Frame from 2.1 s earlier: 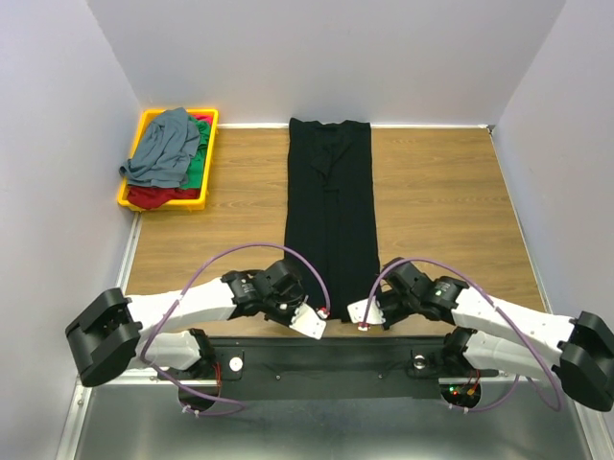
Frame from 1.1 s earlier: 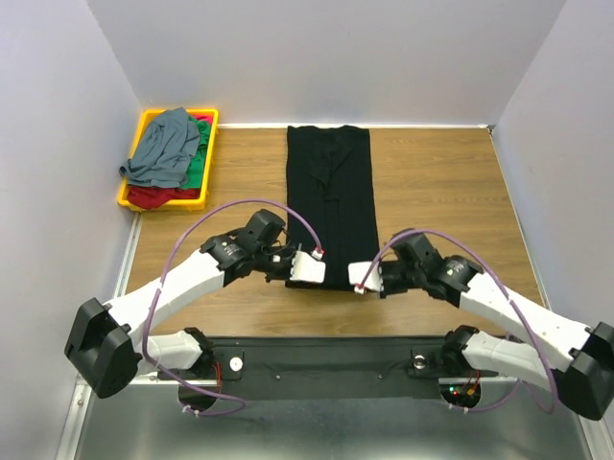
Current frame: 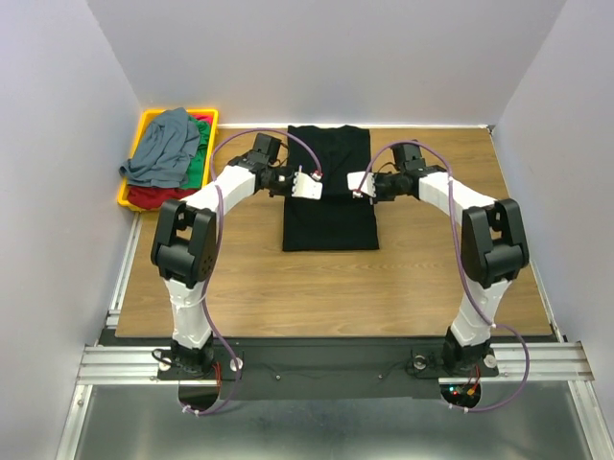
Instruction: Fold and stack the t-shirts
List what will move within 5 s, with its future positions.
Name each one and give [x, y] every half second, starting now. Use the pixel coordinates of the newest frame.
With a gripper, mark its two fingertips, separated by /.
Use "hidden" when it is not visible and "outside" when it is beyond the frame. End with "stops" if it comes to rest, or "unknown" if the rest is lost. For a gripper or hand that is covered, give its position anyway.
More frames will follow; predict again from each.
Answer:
black t-shirt: [330, 190] [328, 187] [328, 187] [328, 187] [328, 187] [329, 188] [331, 192] [332, 194] [333, 195] [336, 199] [339, 219]
robot's left gripper: [295, 187]/[295, 187] [291, 170]/[290, 182] [280, 192]/[282, 206] [288, 239]/[288, 254] [287, 241]/[286, 252] [287, 246]/[287, 246] [288, 250]/[288, 250] [290, 252]/[290, 252] [290, 253]/[290, 253] [290, 253]/[290, 253] [294, 262]/[294, 262]
robot's right gripper: [365, 192]/[365, 192] [364, 196]/[364, 181] [371, 211]/[374, 193] [365, 259]/[364, 245] [363, 252]/[363, 246] [365, 246]/[365, 246] [370, 254]/[370, 254] [375, 272]/[374, 251] [370, 266]/[370, 251] [372, 254]/[372, 254] [382, 270]/[382, 270]

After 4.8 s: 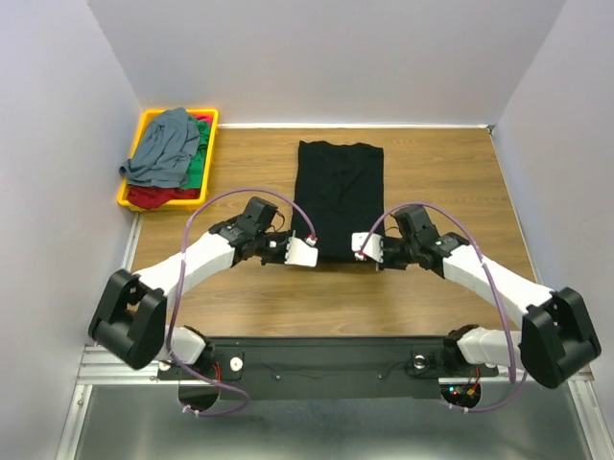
black t-shirt: [339, 202] [339, 244] [341, 246] [334, 233] [337, 265] [340, 284] stops
robot's left gripper: [291, 254]/[291, 254] [295, 292]/[295, 292] [292, 232]/[292, 232] [292, 213]/[292, 213] [291, 255]/[291, 255] [293, 244]/[294, 258] [327, 251]/[328, 264] [335, 260]/[336, 269] [336, 261]/[337, 267] [336, 261]/[336, 268] [335, 262]/[335, 262]
robot's right gripper: [377, 258]/[377, 258] [388, 280]/[388, 280] [384, 242]/[384, 242] [369, 223]/[369, 223] [372, 255]/[372, 255] [363, 240]/[367, 227] [337, 229]/[341, 225] [331, 238]/[334, 235] [331, 243]/[333, 241] stops

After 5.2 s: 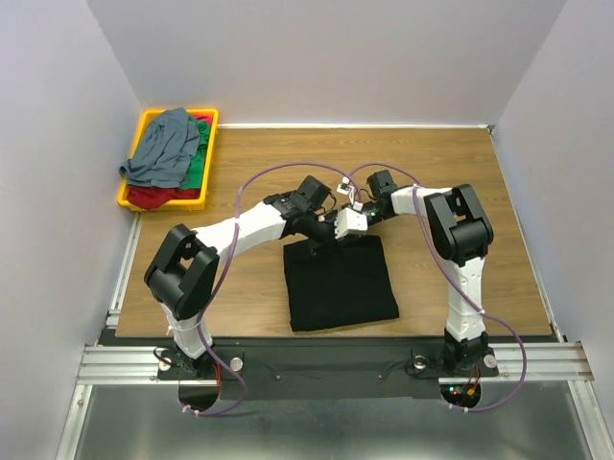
black t-shirt: [340, 283] [336, 276] [334, 273] [333, 271] [333, 269] [333, 269] [333, 267] [335, 262] stops
robot's left gripper: [337, 250]/[337, 250] [332, 233]/[332, 233] [329, 232]/[329, 232] [306, 199]/[310, 210] [283, 230]/[289, 237] [286, 234]/[292, 239] [288, 242]/[290, 243] [287, 233]/[293, 237] [285, 226]/[292, 231] [282, 238]/[289, 242] [286, 248]/[289, 249]
robot's right gripper: [331, 248]/[333, 246] [331, 248]/[333, 247] [350, 214]/[358, 210] [368, 222]/[376, 220] [367, 227]/[374, 226] [363, 237]/[369, 235] [370, 228]/[370, 228] stops

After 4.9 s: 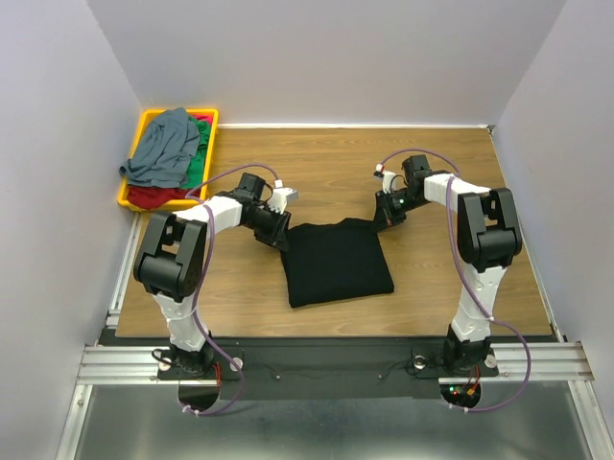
black t-shirt: [335, 262] [332, 258] [330, 255] [328, 253] [328, 246] [327, 230] [328, 228] [328, 228] [328, 229] [336, 229] [337, 229]
robot's left gripper: [285, 247]/[289, 249] [286, 235]/[286, 235] [285, 234]/[285, 234] [272, 200]/[278, 204] [315, 233]/[318, 233] [304, 210]/[308, 210] [313, 244]/[316, 244] [301, 243]/[304, 243] [302, 257]/[304, 256] [294, 229]/[298, 230] [246, 183]/[268, 193]
robot's right gripper: [373, 232]/[373, 232] [373, 232]/[373, 232] [373, 232]/[373, 232] [370, 211]/[379, 208] [348, 236]/[351, 237] [350, 206]/[354, 209] [341, 244]/[345, 247] [350, 231]/[354, 234] [344, 257]/[347, 260] [366, 242]/[373, 245] [320, 225]/[346, 213]

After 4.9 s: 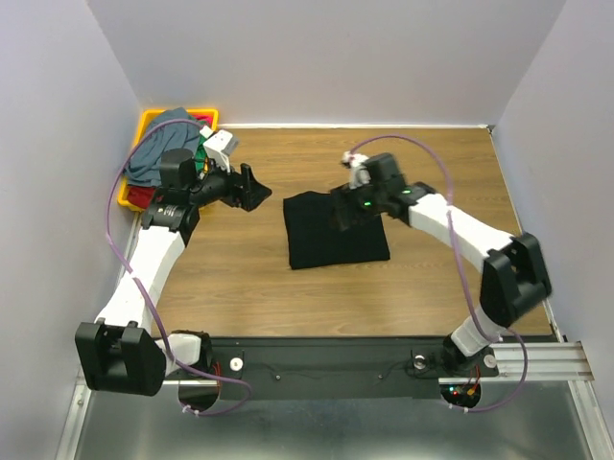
black t-shirt: [337, 229] [337, 227] [404, 216] [428, 211] [432, 210] [436, 208] [442, 196] [449, 180] [452, 168] [452, 157] [452, 151]
robot's left gripper: [250, 179]/[272, 190] [237, 187]/[261, 196] [237, 191]/[261, 199] [239, 191]/[262, 199] [238, 187]/[261, 196] [239, 188]/[262, 196] [237, 189]/[260, 196] [236, 192]/[259, 198] stops
robot's right gripper: [333, 221]/[358, 211] [322, 234]/[349, 223] [388, 224]/[415, 214] [424, 215]/[449, 203] [426, 247]/[456, 243] [419, 255]/[450, 256] [416, 226]/[446, 231] [429, 212]/[458, 213] [437, 199]/[466, 199] [439, 188]/[466, 186] [438, 180]/[465, 179]

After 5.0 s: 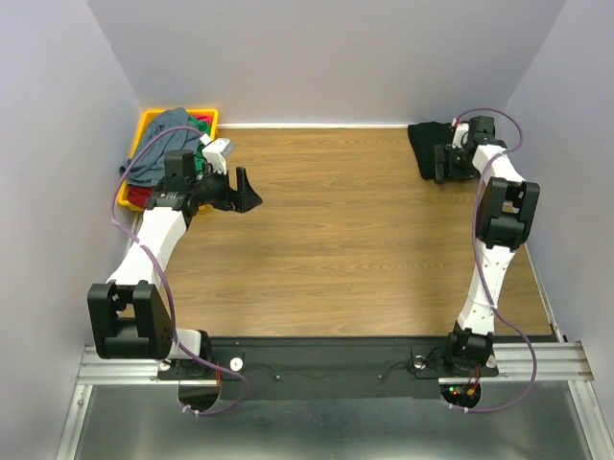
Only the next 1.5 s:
robot's left gripper: [240, 194]/[261, 200] [240, 193]/[262, 198] [239, 191]/[261, 196] [226, 183]/[251, 190]

